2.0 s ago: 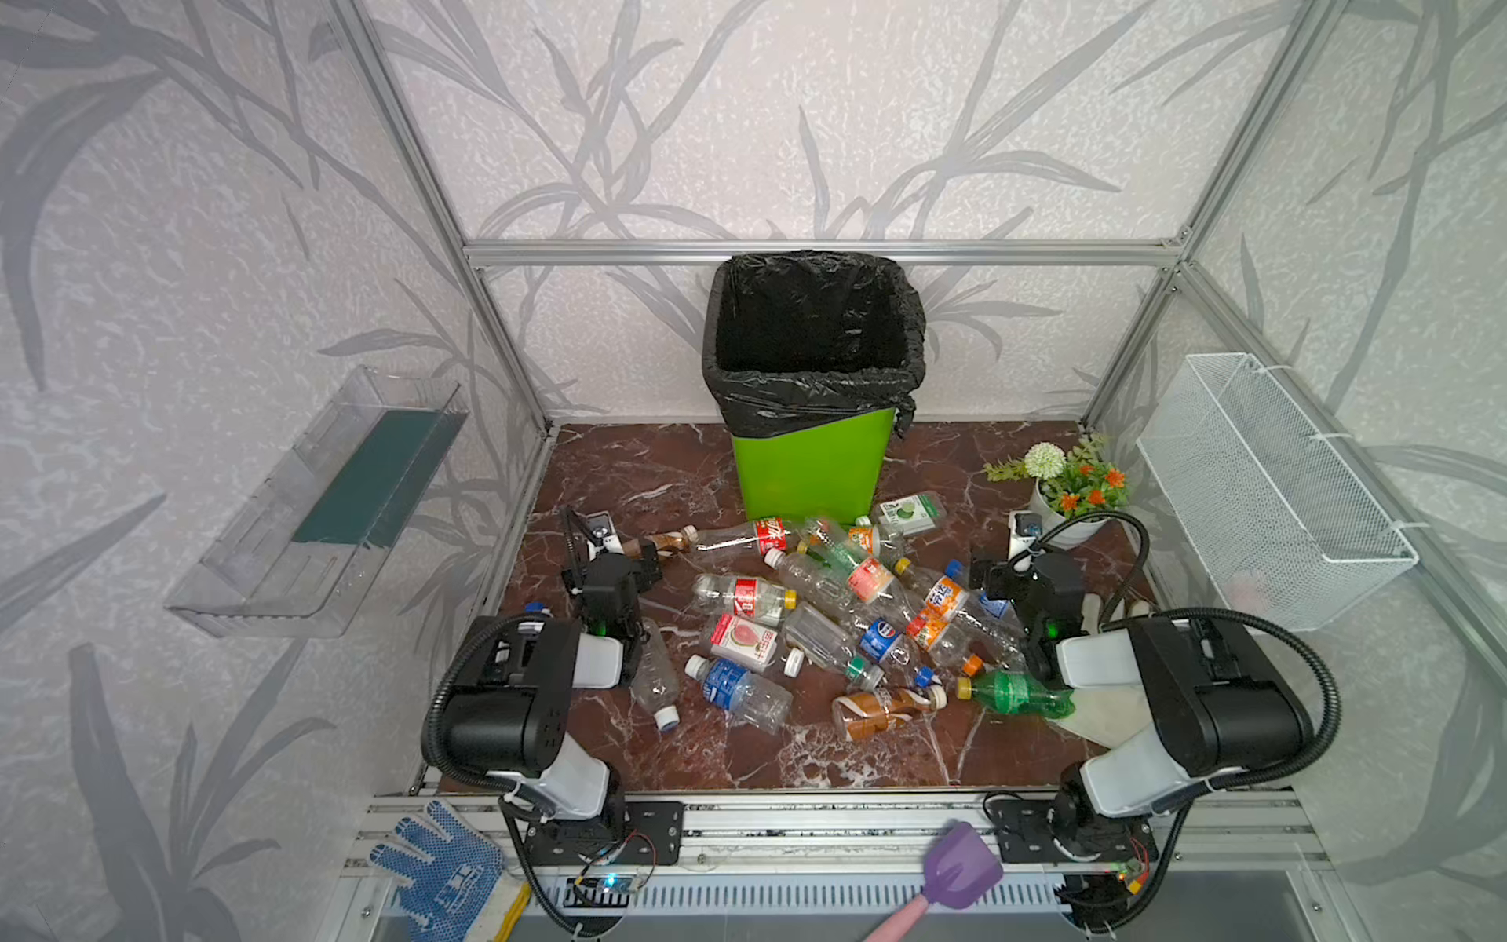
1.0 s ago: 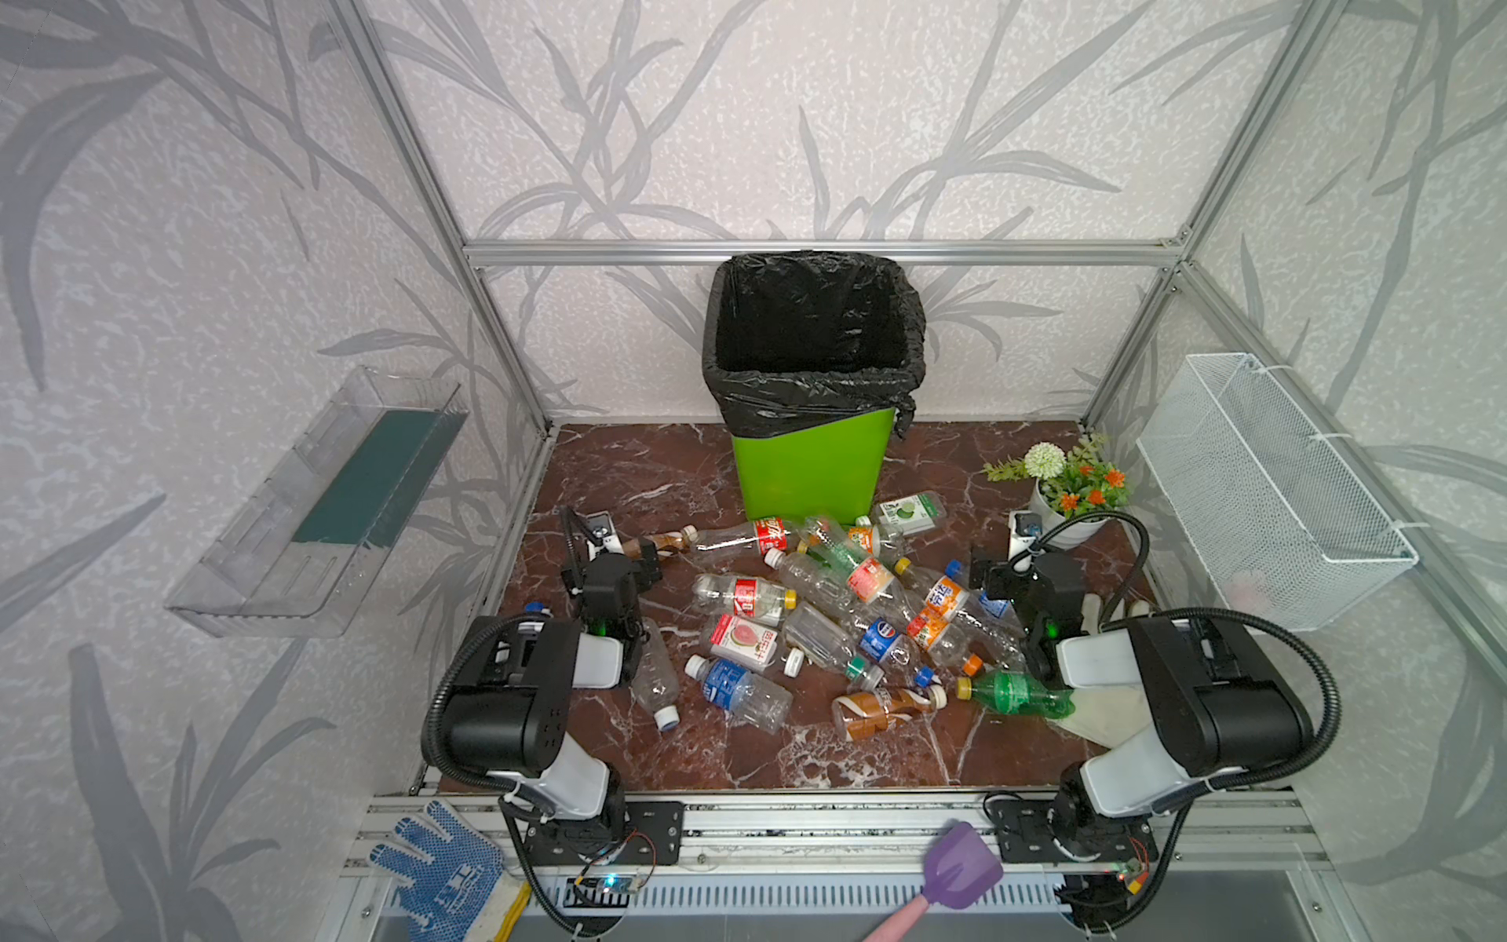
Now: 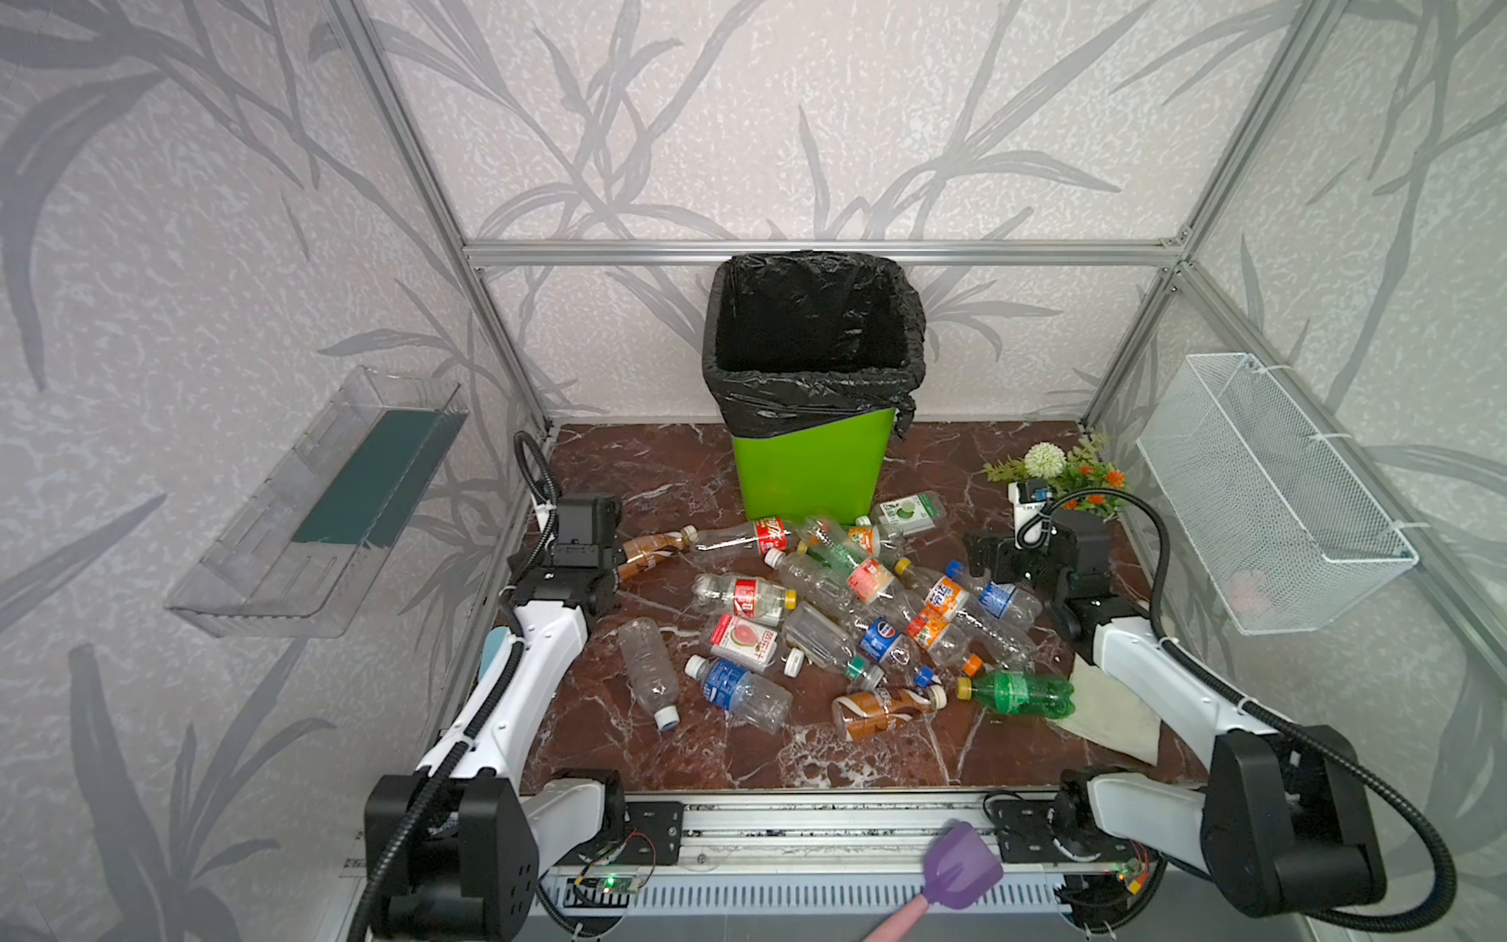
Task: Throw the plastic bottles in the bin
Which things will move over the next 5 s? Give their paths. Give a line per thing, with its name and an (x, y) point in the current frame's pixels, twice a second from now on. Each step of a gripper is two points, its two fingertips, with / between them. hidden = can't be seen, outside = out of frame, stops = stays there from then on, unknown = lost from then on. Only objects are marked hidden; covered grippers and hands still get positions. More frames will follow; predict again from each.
clear bottle with blue cap: hidden hidden (539, 655) (542, 655) (549, 652) (603, 450) hidden hidden hidden hidden hidden
robot's left gripper: (526, 563)/(590, 537) (520, 638)/(581, 609) (511, 656)/(567, 626) (524, 656)/(566, 635) (550, 619)/(575, 605) (589, 451)/(617, 441) (695, 235)/(740, 229) (723, 300)/(795, 303) (646, 449)/(716, 443) (575, 545)/(639, 519) (568, 568)/(629, 538)
robot's right gripper: (964, 534)/(1019, 528) (961, 547)/(1015, 544) (958, 547)/(1011, 544) (958, 550)/(1011, 548) (959, 551)/(1014, 549) (967, 541)/(1024, 540) (970, 530)/(1025, 530) (976, 539)/(1034, 541) (958, 557)/(1013, 552) (860, 567)/(900, 537) (839, 586)/(872, 554)

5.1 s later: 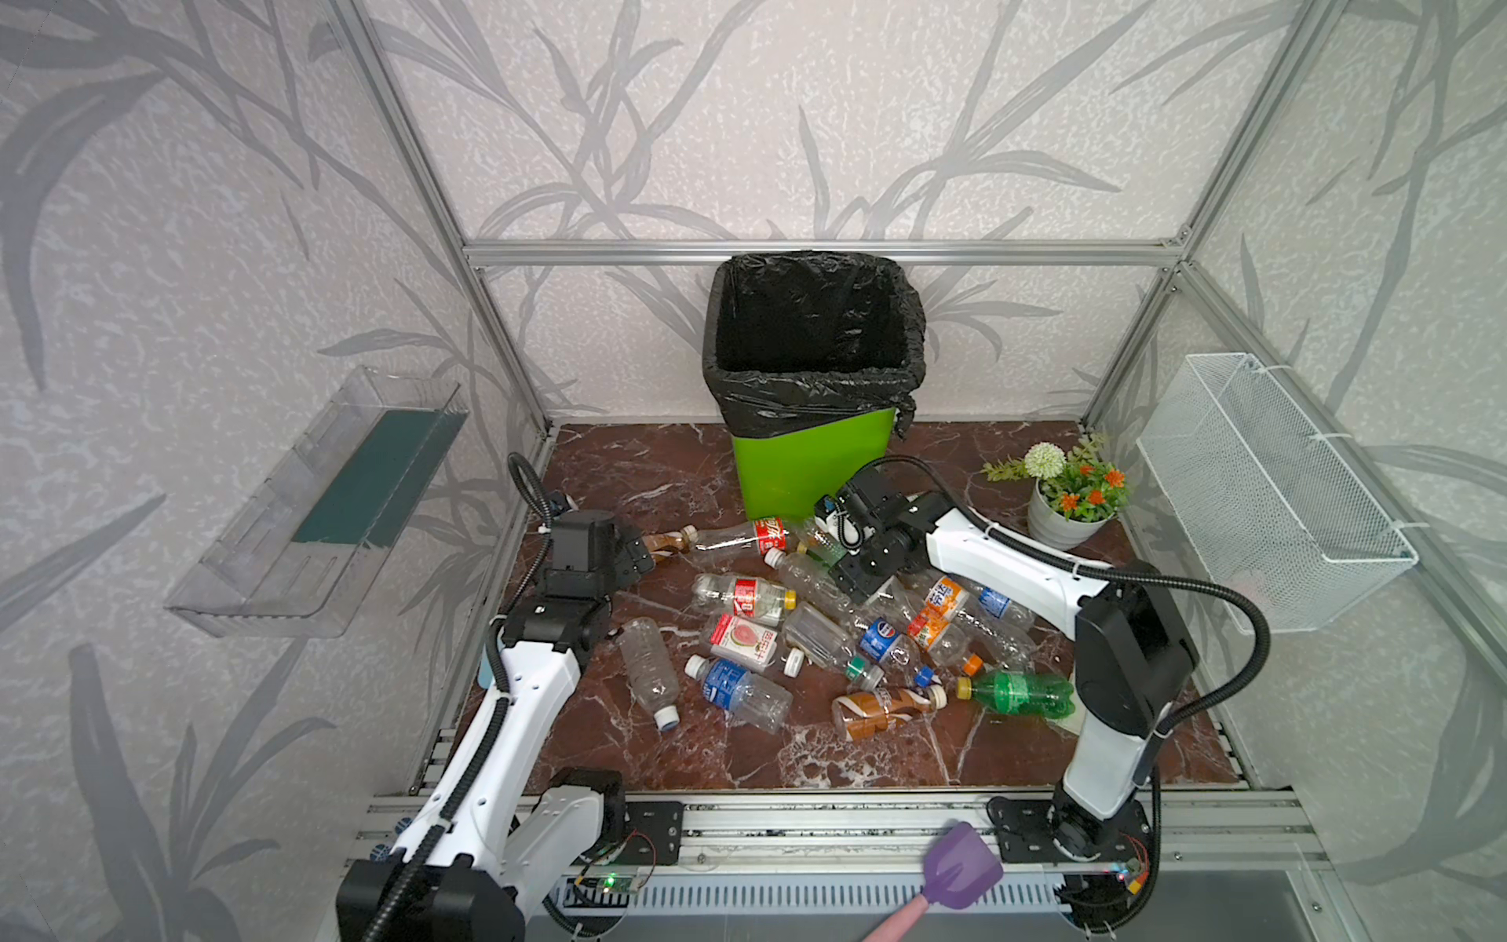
clear bottle with red cap: (857, 568) (855, 572) (888, 485) (1025, 281) (815, 337) hidden hidden hidden hidden hidden hidden
unlabelled bottle with white cap: (650, 671) (650, 671) (650, 671) (650, 671) (650, 671) (650, 671) (650, 671) (652, 670) (655, 655) (609, 513) (558, 351)
robot's left gripper: (567, 568)/(628, 538) (568, 575)/(628, 544) (567, 599)/(623, 565) (570, 610)/(624, 573) (570, 623)/(624, 584) (588, 648)/(644, 610) (615, 673)/(666, 641) (635, 674)/(676, 647) (646, 662)/(676, 641) (553, 508)/(586, 484) (684, 268)/(721, 252)
robot's right gripper: (839, 589)/(871, 558) (850, 593)/(873, 569) (883, 527)/(912, 503) (1012, 321)/(1061, 306) (831, 291)/(891, 274) (978, 338)/(1051, 323) (992, 486)/(1053, 493) (994, 522)/(1052, 533) (995, 521)/(1051, 535) (1031, 513)/(1087, 536) (1033, 518)/(1084, 543)

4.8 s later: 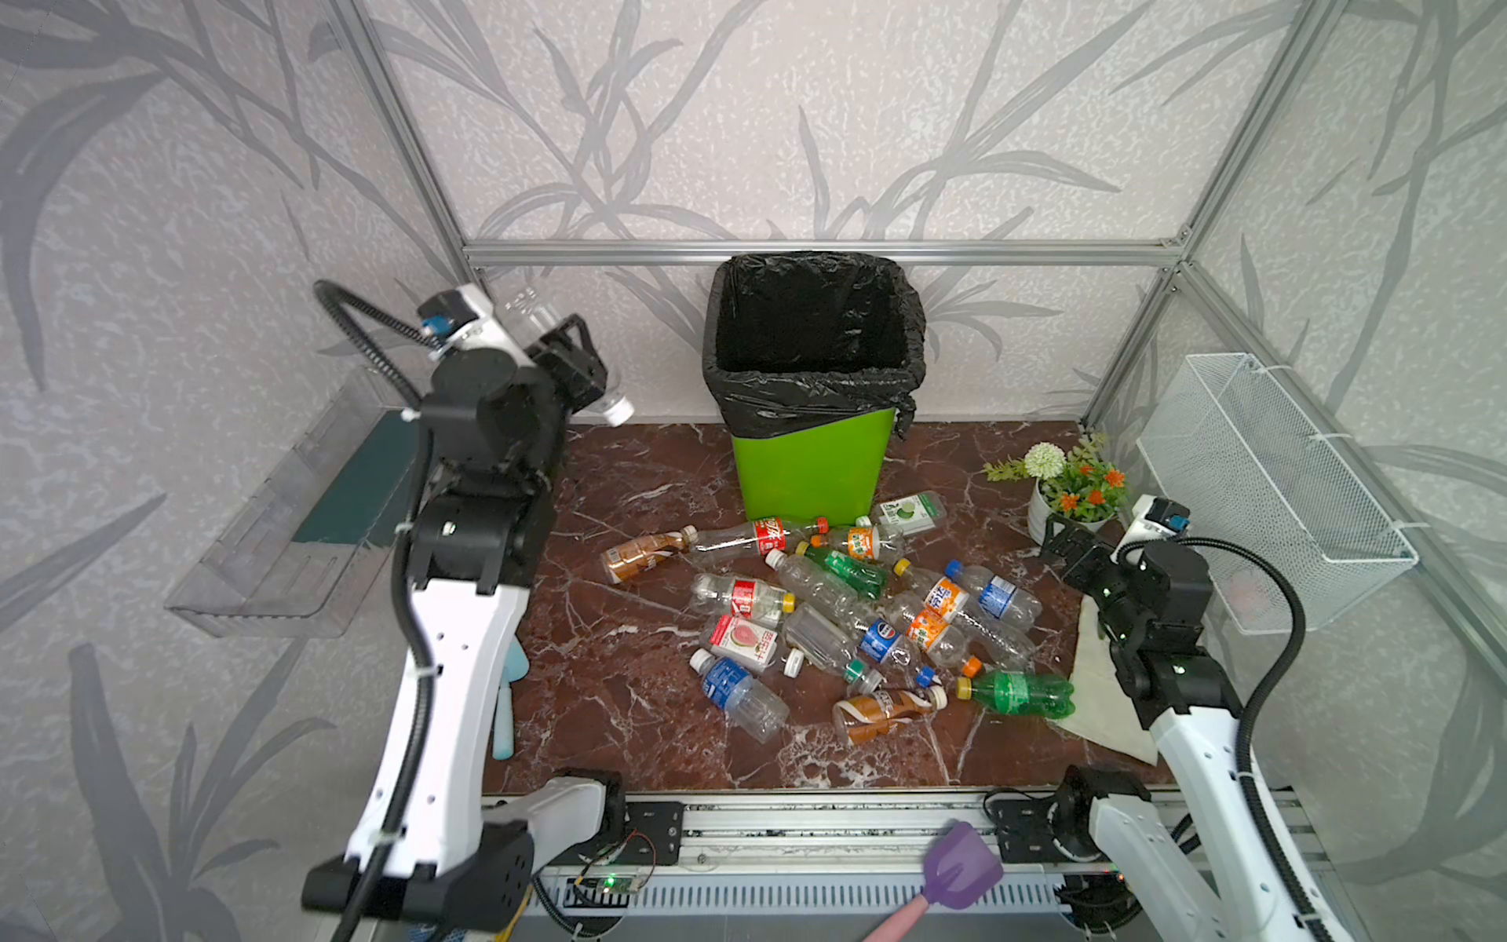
brown coffee bottle: (645, 553) (645, 553) (645, 553) (645, 553) (645, 553) (640, 553) (603, 469) (574, 309) (843, 377) hidden hidden
robot's left gripper: (554, 343)/(588, 321) (718, 254)/(781, 238) (605, 409)/(668, 389) (618, 522)/(669, 533) (625, 541)/(668, 561) (625, 553)/(652, 563) (590, 471)/(623, 466) (570, 256)/(605, 241) (729, 285)/(794, 281) (643, 369)/(716, 367) (648, 462)/(716, 465)
robot's right gripper: (1049, 517)/(1103, 545) (1031, 511)/(1082, 532) (1027, 517)/(1079, 539) (1024, 521)/(1075, 543) (1021, 527)/(1072, 550) (1021, 530)/(1072, 553) (1021, 529)/(1072, 552) (1022, 526)/(1074, 549) (1021, 525)/(1073, 546) (1021, 554)/(1076, 580) (1032, 605)/(1079, 653)

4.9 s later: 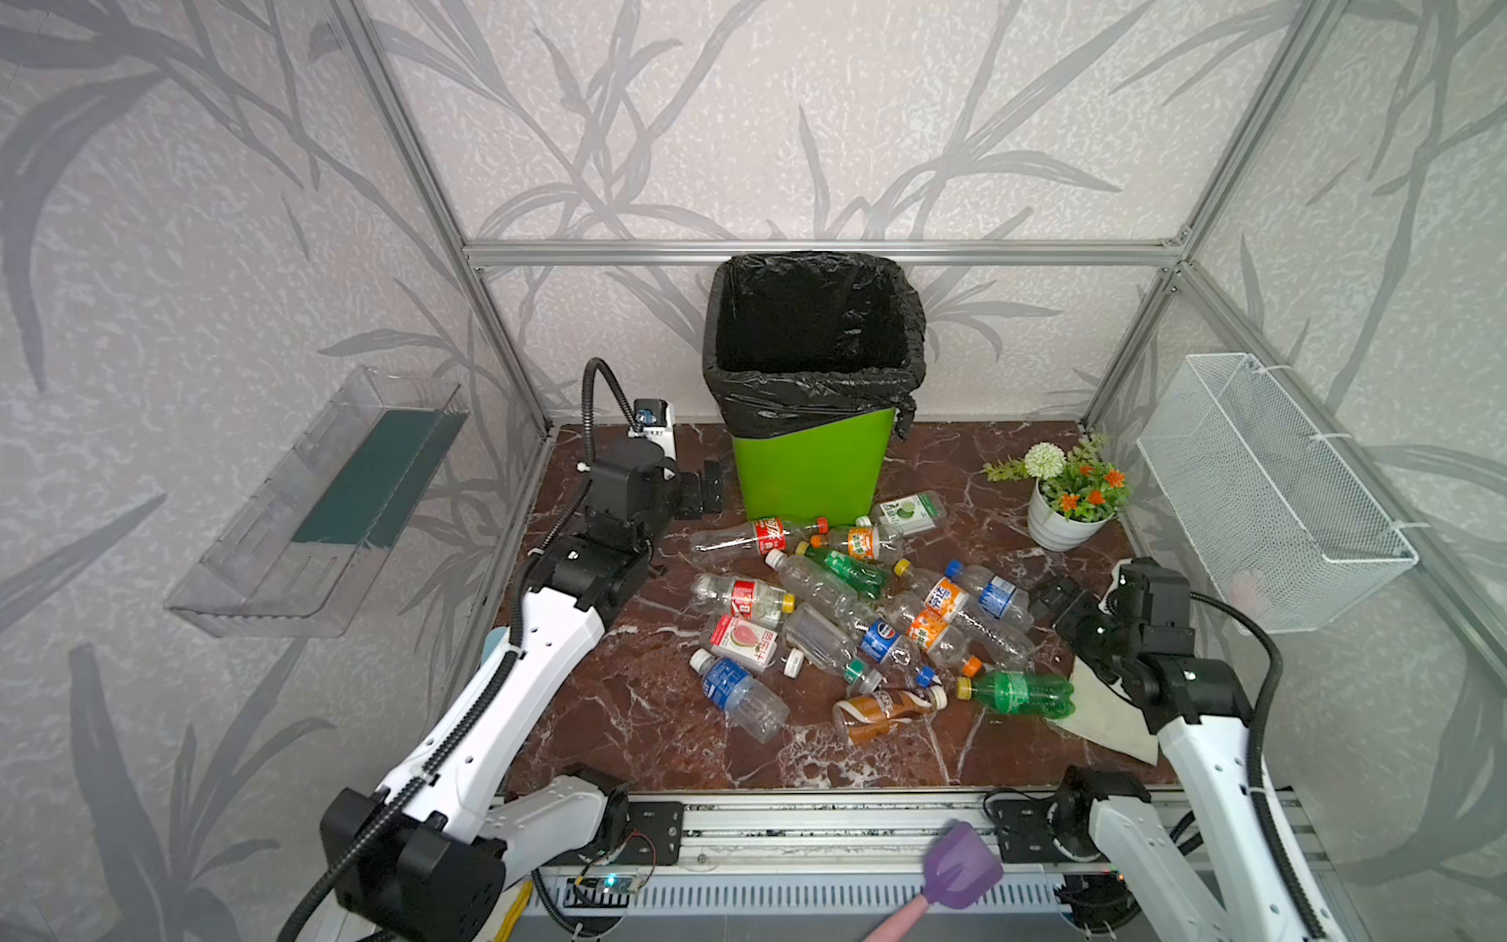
green bottle with yellow cap: (1020, 692) (1020, 692) (1021, 694) (1023, 696) (1024, 697) (1049, 582) (1111, 452) (886, 330) hidden hidden hidden
robot's left gripper: (651, 456)/(719, 459) (644, 476)/(711, 480) (644, 480)/(711, 484) (646, 487)/(712, 492) (641, 492)/(707, 495) (631, 501)/(697, 499) (605, 521)/(667, 503) (621, 531)/(679, 513) (624, 541)/(682, 523) (630, 558)/(688, 541) (594, 590)/(646, 555)
robot's right gripper: (1030, 591)/(1078, 635) (1024, 647)/(1062, 703) (1012, 672)/(1046, 724) (1006, 673)/(1038, 718) (1004, 678)/(1030, 714) (1007, 636)/(1034, 667) (1076, 436)/(1114, 451) (899, 246)/(942, 260) (907, 298)/(964, 306) (897, 461)/(951, 449) (758, 575)/(788, 527)

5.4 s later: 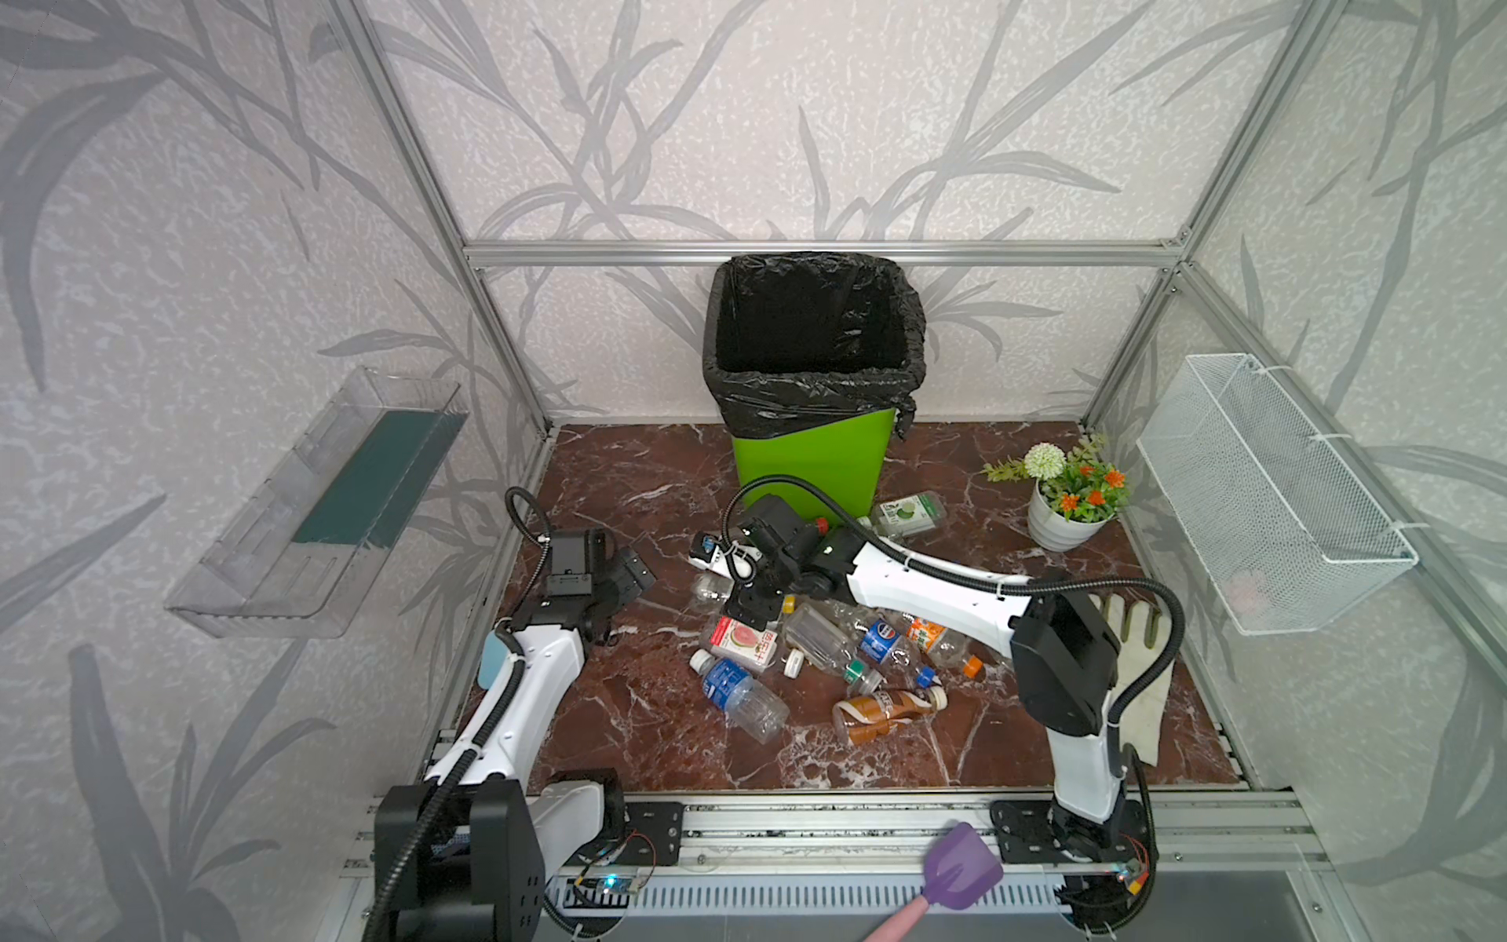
red-label bottle with yellow cap: (742, 593) (742, 593) (742, 593) (753, 531) (857, 371) (963, 252) hidden hidden hidden hidden hidden
robot's left gripper: (589, 604)/(638, 565) (592, 603)/(641, 566) (592, 605)/(641, 568) (593, 605)/(642, 568) (602, 600)/(647, 562) (607, 599)/(653, 561) (613, 604)/(663, 566) (660, 656)/(705, 623) (703, 698)/(748, 670) (707, 711)/(750, 680) (709, 709)/(738, 687)
robot's right gripper: (723, 612)/(740, 563) (717, 618)/(729, 569) (720, 617)/(726, 585) (714, 580)/(723, 547) (871, 392)/(915, 352) (794, 260)/(862, 222) (897, 318)/(975, 287) (982, 469)/(1049, 466) (1007, 497)/(1070, 505) stops

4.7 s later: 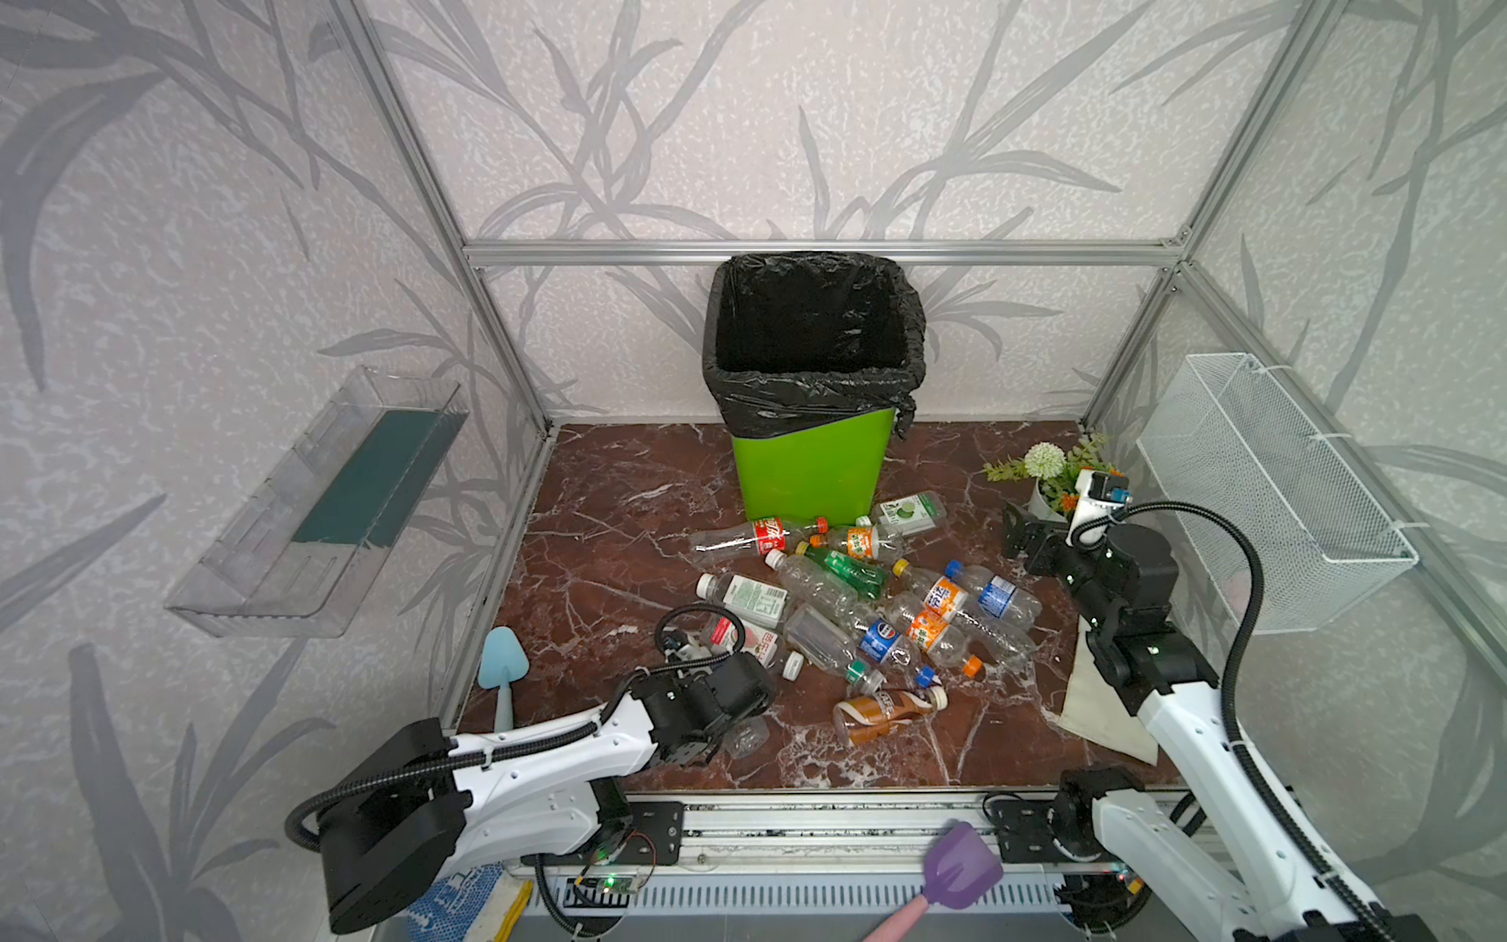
blue-label bottle with white cap: (725, 704) (711, 676) (651, 514) (776, 355) hidden hidden hidden hidden hidden hidden hidden
robot's left gripper: (709, 711)/(747, 684) (701, 701)/(730, 680) (625, 525)/(659, 505) (748, 276)/(810, 258) (689, 271)/(768, 267) (692, 369)/(765, 376) (624, 481)/(693, 473) (606, 549)/(668, 528) stops
robot's right gripper: (1006, 506)/(1067, 513) (1007, 506)/(1068, 515) (1031, 500)/(1092, 516) (1020, 498)/(1074, 514) (1018, 513)/(1073, 530) (997, 558)/(1052, 570) (902, 619)/(940, 581) (874, 707)/(884, 649) (870, 743)/(870, 687) (869, 757)/(865, 710) (859, 742)/(856, 704)

